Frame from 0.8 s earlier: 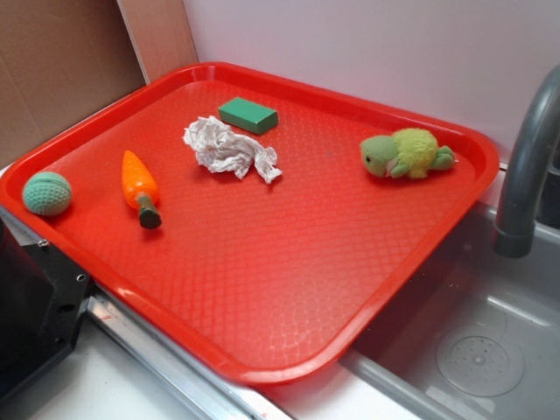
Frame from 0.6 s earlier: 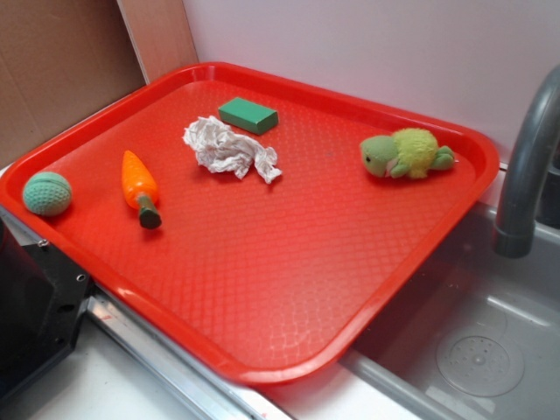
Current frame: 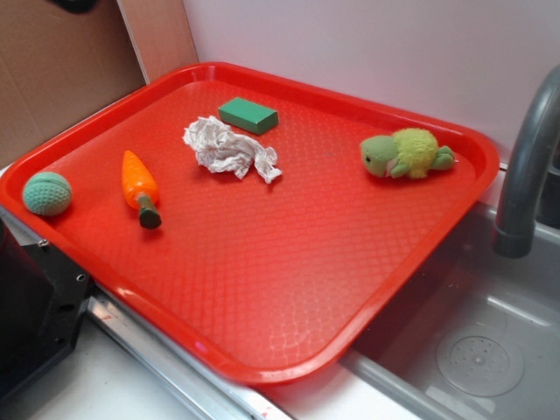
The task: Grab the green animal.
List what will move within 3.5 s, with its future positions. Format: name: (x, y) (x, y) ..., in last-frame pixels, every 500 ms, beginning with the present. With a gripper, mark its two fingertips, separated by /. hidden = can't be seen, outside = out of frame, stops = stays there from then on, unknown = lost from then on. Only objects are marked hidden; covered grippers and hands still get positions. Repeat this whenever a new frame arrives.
green plush turtle: (406, 154) (406, 154) (406, 154) (406, 154) (404, 155) (379, 136) (339, 103) (251, 67)
robot's right gripper: outside/(82, 0) (208, 7)/(237, 36) (325, 61)/(350, 89) (386, 114)/(407, 148) (398, 145)/(416, 178) (384, 141)/(402, 166) (330, 93)/(352, 115) (231, 63)/(252, 79)

